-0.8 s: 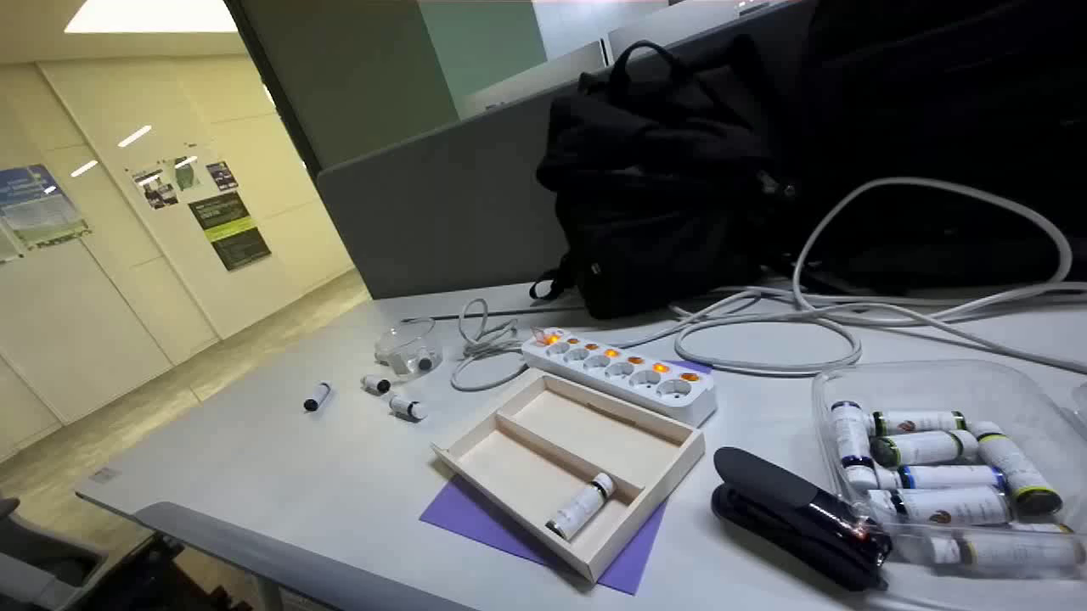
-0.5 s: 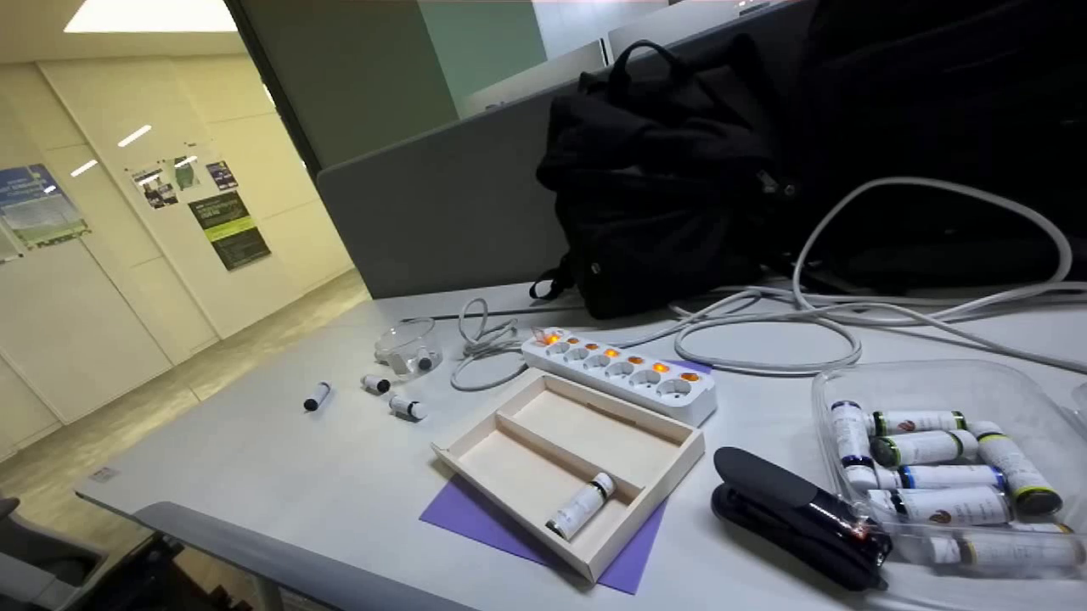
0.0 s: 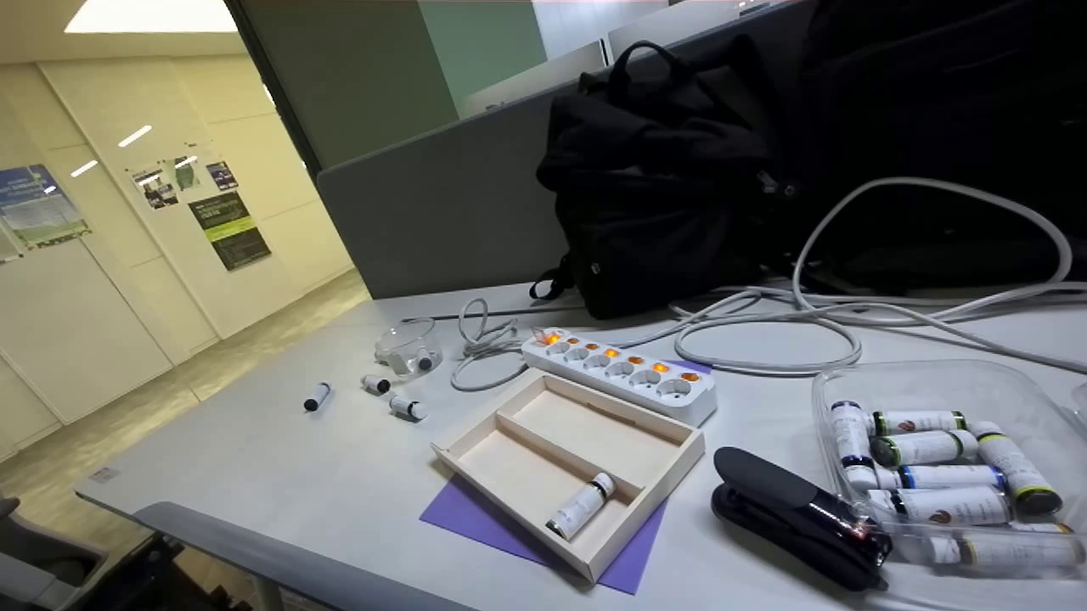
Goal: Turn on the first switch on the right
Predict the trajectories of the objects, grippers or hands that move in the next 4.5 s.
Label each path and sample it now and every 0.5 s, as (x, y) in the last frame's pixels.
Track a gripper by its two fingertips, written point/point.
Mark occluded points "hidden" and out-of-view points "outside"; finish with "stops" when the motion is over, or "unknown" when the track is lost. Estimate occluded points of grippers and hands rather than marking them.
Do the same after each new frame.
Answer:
black robot gripper: outside (559, 97)/(635, 71) (600, 222)/(618, 217) (609, 247)/(618, 245) (630, 312)/(639, 311) (654, 339)/(661, 337) (673, 361)/(680, 359) (682, 370)/(689, 368) (688, 378)/(695, 377) (705, 389)/(712, 387)

